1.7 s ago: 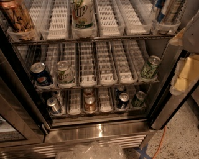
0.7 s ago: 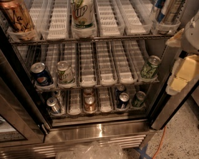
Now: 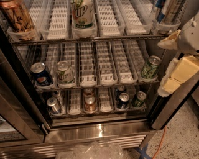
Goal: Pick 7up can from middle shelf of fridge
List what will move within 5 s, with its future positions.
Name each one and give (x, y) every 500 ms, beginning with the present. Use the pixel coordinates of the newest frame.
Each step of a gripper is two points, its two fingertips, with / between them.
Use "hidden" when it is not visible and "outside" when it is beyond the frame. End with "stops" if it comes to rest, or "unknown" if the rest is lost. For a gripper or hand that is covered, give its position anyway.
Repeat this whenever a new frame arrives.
yellow-fingered robot gripper: (159, 44)/(161, 95) (152, 50)/(155, 99) (147, 56)/(152, 105) (142, 64)/(149, 111) (129, 76)/(140, 122) (115, 87)/(129, 133) (107, 92)/(120, 139) (102, 94)/(113, 143) (99, 93)/(106, 142) (95, 92)/(95, 140) (90, 91)/(85, 139)

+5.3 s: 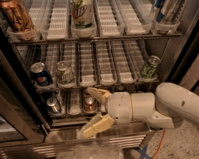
yellow-fingered robot gripper: (88, 89)/(78, 137) (85, 87)/(66, 131) (84, 84)/(61, 127) (87, 83)/(61, 125) (89, 81)/(61, 123) (95, 78)/(63, 115) (101, 76)/(65, 106) (105, 76)/(68, 104) (116, 75)/(77, 100) (118, 74)/(79, 97) (122, 70)/(83, 89)

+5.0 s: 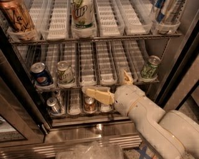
yellow-fingered robot gripper: (122, 70)/(83, 89) (118, 64)/(80, 83) (114, 59)/(76, 77) (109, 59)/(72, 76) (103, 64)/(68, 82) (96, 67)/(61, 87) (84, 71)/(52, 92) (81, 68)/(50, 91) (82, 63)/(52, 86) (79, 62)/(48, 85) (71, 59)/(39, 81)

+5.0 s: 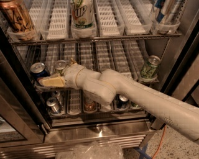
white and green 7up can: (63, 72) (63, 72) (63, 72) (62, 71) (61, 71) (59, 70) (58, 70) (58, 69) (59, 68) (58, 69) (60, 71)
blue Pepsi can: (42, 75) (42, 74) (42, 74) (42, 71) (42, 70) (43, 70) (42, 70) (42, 71) (41, 74) stops
yellow-fingered robot gripper: (71, 59)/(39, 81) (70, 59)/(39, 81) (68, 58)/(39, 79) (66, 59)/(42, 75) (64, 58)/(44, 72) (61, 57)/(45, 70) (60, 57)/(44, 69) (60, 56)/(44, 69) (61, 55)/(45, 68) (60, 56)/(44, 70) (62, 57)/(46, 71)

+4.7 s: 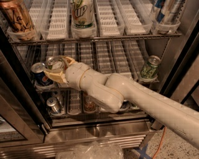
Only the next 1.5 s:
white and green 7up can: (59, 70) (61, 72) (64, 73) (67, 74)
yellow-fingered robot gripper: (60, 57)/(44, 70) (63, 57)/(47, 71) (66, 58)/(50, 72) (69, 59)/(52, 72)

